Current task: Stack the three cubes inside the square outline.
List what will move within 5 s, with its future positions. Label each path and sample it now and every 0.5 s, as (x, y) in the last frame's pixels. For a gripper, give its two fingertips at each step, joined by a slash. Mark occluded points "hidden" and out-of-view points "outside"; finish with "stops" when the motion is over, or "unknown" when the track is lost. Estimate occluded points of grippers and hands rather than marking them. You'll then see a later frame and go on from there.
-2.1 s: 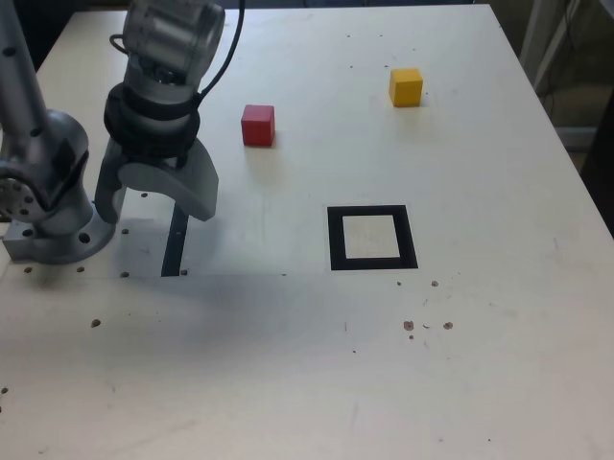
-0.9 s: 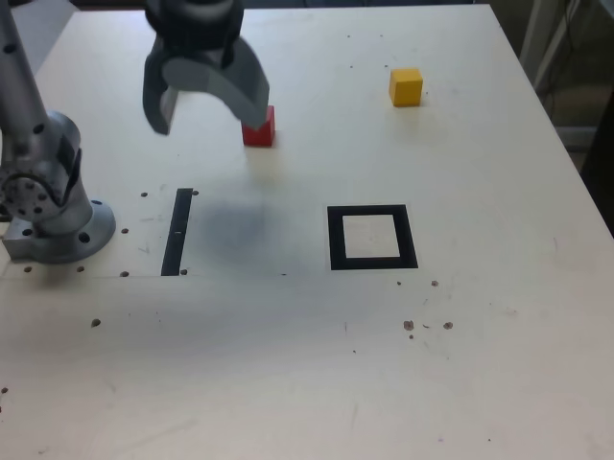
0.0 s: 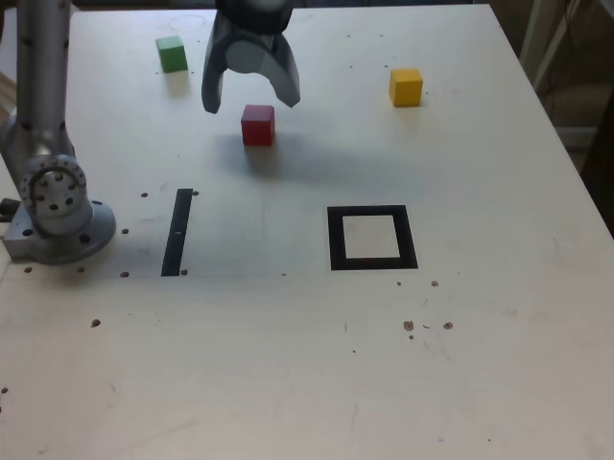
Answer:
red cube: (258, 126) (258, 126) (258, 126) (259, 126) (263, 117) (291, 141) (334, 187) (364, 215) (367, 210) (371, 214) (376, 223)
gripper: (286, 125)/(219, 107) (281, 143)/(224, 129) (279, 139)/(241, 132) (276, 140)/(246, 134) (276, 117)/(254, 115) (297, 161)/(271, 157) (356, 200)/(329, 195) (376, 229)/(350, 223) (377, 225)/(350, 218) (401, 230)/(355, 220) (428, 235)/(350, 216)

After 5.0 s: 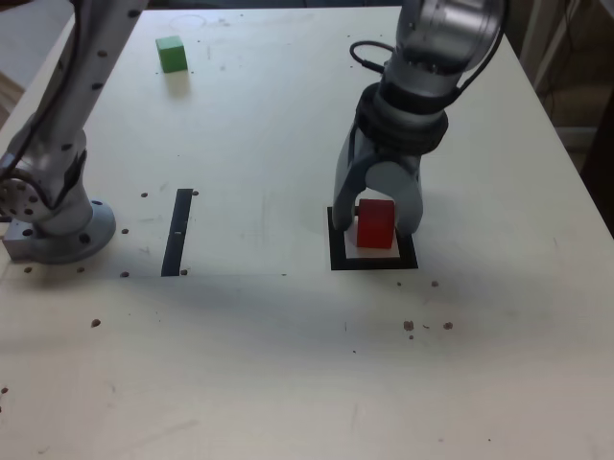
yellow cube: hidden hidden (406, 87) (406, 87) (406, 87) (406, 87) (404, 88) (401, 90) (401, 91) (396, 111) (380, 170)
gripper: (425, 239)/(350, 220) (439, 203)/(354, 190) (418, 91)/(336, 86) (443, 83)/(375, 77) (444, 89)/(385, 85) (426, 93)/(391, 91) (411, 97)/(392, 96) (401, 97)/(391, 96) (416, 71)/(405, 70) (404, 123)/(390, 121) (375, 181)/(361, 179)

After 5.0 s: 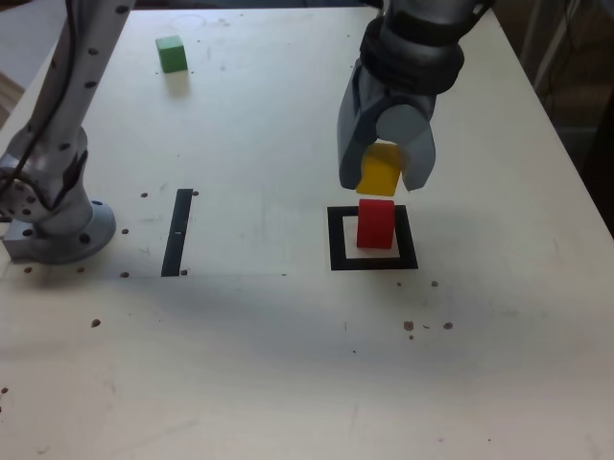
yellow cube: (380, 170) (375, 186) (374, 195) (381, 196) (377, 199) stops
gripper: (375, 181)/(361, 179) (373, 199)/(360, 198) (373, 211)/(358, 210) (426, 214)/(363, 207) (434, 210)/(350, 200) (395, 109)/(312, 100) (317, 33)/(240, 24) (258, 5)/(192, 1) (212, 28)/(153, 24) (196, 50)/(139, 44) (195, 56)/(142, 53)

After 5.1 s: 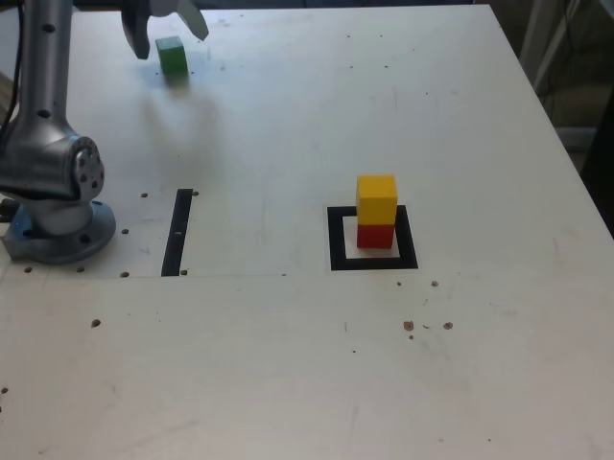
green cube: (172, 54) (172, 54) (170, 56) (190, 55) (212, 64) (233, 75) (254, 86) (296, 105) (345, 130) (373, 155) (377, 166)
gripper: (197, 59)/(146, 56) (183, 64)/(151, 63) (168, 63)/(157, 63) (183, 60)/(177, 59) (205, 54)/(198, 53) (207, 69)/(199, 69) (244, 96)/(234, 96) (291, 106)/(281, 105) (347, 143)/(336, 141) (374, 167)/(363, 165) (392, 178)/(367, 173)

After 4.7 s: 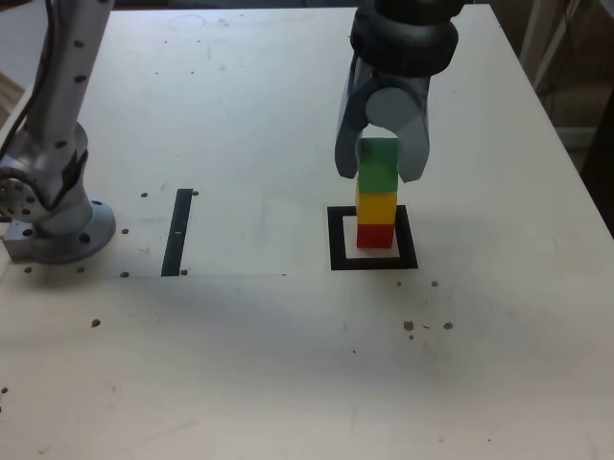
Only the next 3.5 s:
gripper: (376, 172)/(365, 170) (401, 179)/(369, 173) (396, 181)/(360, 173) (428, 193)/(355, 175) (442, 180)/(354, 160) (415, 125)/(317, 113) (296, 134)/(201, 125) (245, 197)/(160, 184)

